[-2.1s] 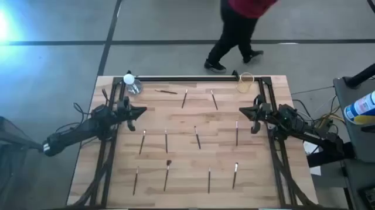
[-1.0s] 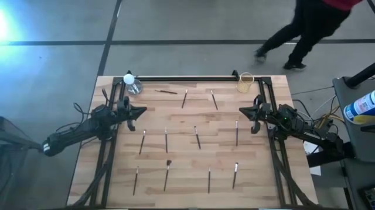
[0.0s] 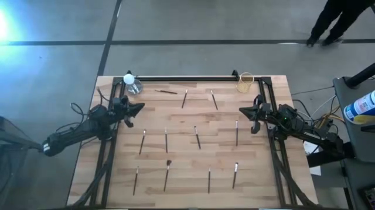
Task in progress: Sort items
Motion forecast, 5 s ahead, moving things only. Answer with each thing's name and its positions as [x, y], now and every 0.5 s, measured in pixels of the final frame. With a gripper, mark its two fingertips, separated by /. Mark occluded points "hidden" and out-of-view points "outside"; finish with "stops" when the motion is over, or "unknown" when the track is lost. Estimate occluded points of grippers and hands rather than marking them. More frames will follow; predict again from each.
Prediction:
thin black paintbrush: [166, 92] [166, 92] [166, 92] [166, 92] [166, 92] [166, 92] [167, 95] [167, 98] [170, 100] [179, 104] [189, 107]
robot's left gripper: [146, 106]/[146, 106] [154, 104]/[154, 104] [162, 98]/[162, 98] [166, 92]/[167, 94] [163, 91]/[165, 94] [158, 89]/[159, 92] [155, 94]/[156, 95] [154, 100]/[154, 100] [160, 105]/[160, 105] [175, 113]/[175, 113] [181, 114]/[181, 114]
robot's right gripper: [240, 109]/[240, 109] [240, 109]/[240, 109] [240, 109]/[240, 109] [239, 109]/[239, 109] [239, 110]/[239, 110] [239, 111]/[239, 110] [239, 110]/[239, 110] [239, 110]/[239, 110] [239, 109]/[239, 109] [232, 113]/[232, 113] [220, 112]/[220, 110]

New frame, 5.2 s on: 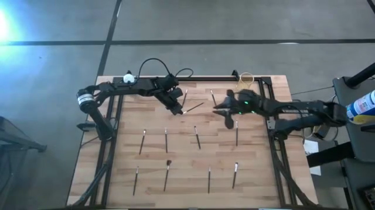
thin black paintbrush: [193, 109] [193, 109] [193, 109] [204, 107] [220, 99] [245, 73] [244, 72] [244, 71] [243, 74] [244, 79] [244, 80]
robot's left gripper: [182, 114]/[182, 114] [182, 113]/[182, 113] [182, 114]/[182, 114] [182, 107]/[183, 108] [184, 99]/[184, 101] [179, 102]/[178, 104] [179, 102]/[178, 104] [179, 102]/[178, 104] [178, 104]/[178, 106] [178, 104]/[178, 106] [175, 109]/[175, 109]
robot's right gripper: [212, 111]/[213, 108] [198, 111]/[197, 106] [193, 111]/[193, 109] [197, 113]/[197, 113] [216, 101]/[216, 101] [244, 68]/[244, 68] [242, 67]/[242, 67] [241, 70]/[241, 70] [240, 71]/[242, 71] [241, 72]/[242, 72] [229, 94]/[229, 94]

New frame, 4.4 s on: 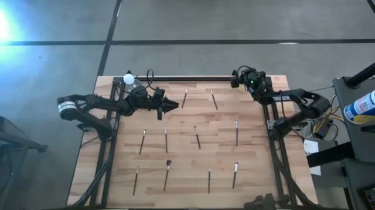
thin black paintbrush: [142, 142] [142, 142] [142, 142] [142, 142] [141, 142] [142, 140] [166, 131] [185, 120] [189, 118] [192, 115] [205, 106]
robot's left gripper: [178, 104]/[178, 106] [177, 106]/[177, 106] [154, 126]/[155, 126] [144, 129]/[148, 130] [143, 131]/[145, 131] [146, 129]/[146, 129] [172, 117]/[172, 117] [191, 111]/[191, 111] [195, 107]/[195, 107] [194, 106]/[194, 106] [188, 105]/[188, 107]
robot's right gripper: [241, 72]/[242, 71] [231, 88]/[231, 88] [229, 101]/[229, 101] [228, 101]/[228, 101] [228, 101]/[228, 101] [228, 101]/[228, 101] [225, 105]/[225, 105] [205, 112]/[205, 111] [193, 113]/[194, 110] [192, 110]/[192, 109] [202, 103]/[202, 103]

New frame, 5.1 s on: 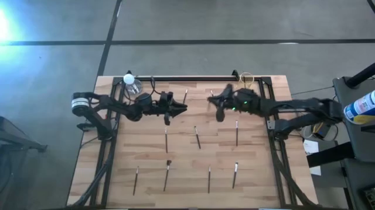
thin black paintbrush: [209, 103] [246, 78] [245, 79] stops
robot's left gripper: [187, 106]/[187, 109] [185, 108]/[185, 111] [185, 109]/[185, 111] [185, 109]/[185, 111] [185, 110]/[185, 112] [186, 110]/[186, 112] [186, 109]/[186, 109] [180, 109]/[180, 109] stops
robot's right gripper: [209, 98]/[209, 97] [243, 67]/[243, 67] [243, 69]/[243, 69] [243, 71]/[245, 71] [245, 72]/[246, 72] [233, 91]/[233, 91] [231, 101]/[231, 101] [234, 112]/[234, 112] [237, 122]/[238, 122] [235, 122]/[238, 121] [234, 120]/[236, 120]

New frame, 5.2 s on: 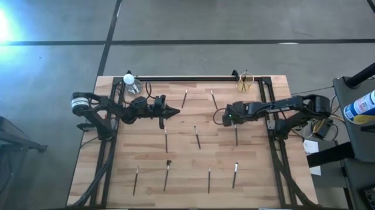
black paintbrush with silver ferrule: [236, 133] [233, 131] [229, 103] [241, 81] [248, 70] [248, 71] [247, 77] [247, 80] stops
robot's left gripper: [180, 112]/[180, 112] [180, 111]/[180, 111] [180, 112]/[180, 112] [180, 111]/[180, 111] [180, 111]/[180, 111] [180, 111]/[180, 111] [180, 112]/[180, 112] [180, 112]/[180, 113] [183, 120]/[183, 120] [169, 143]/[171, 144] [166, 161]/[170, 162]
robot's right gripper: [234, 119]/[234, 119] [229, 116]/[229, 116] [229, 88]/[229, 88] [247, 61]/[247, 61] [249, 58]/[249, 58] [250, 60]/[250, 60] [248, 68]/[248, 68] [241, 73]/[242, 72] [229, 99]/[229, 98] [227, 110]/[227, 110] [227, 111]/[227, 111]

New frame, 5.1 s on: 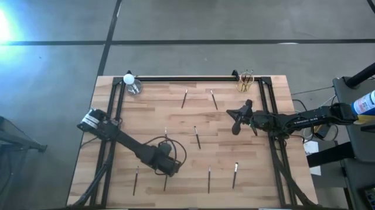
wide-bristled black paintbrush: [167, 175] [161, 172] [175, 153] [191, 130] [194, 121] [196, 120] [203, 114] [241, 79] [247, 74] [246, 77] [246, 79]
robot's left gripper: [167, 161]/[171, 163] [166, 160]/[166, 161] [178, 141]/[178, 141] [192, 120]/[192, 120] [194, 112]/[194, 112] stops
robot's right gripper: [226, 111]/[226, 111] [227, 110]/[227, 110] [227, 110]/[227, 110] [221, 117]/[221, 116] [202, 119]/[203, 115] [193, 117]/[193, 114] [199, 111]/[200, 111] [239, 75]/[239, 75] [250, 63]/[250, 63] [244, 69]/[245, 69] [245, 70]/[249, 70]

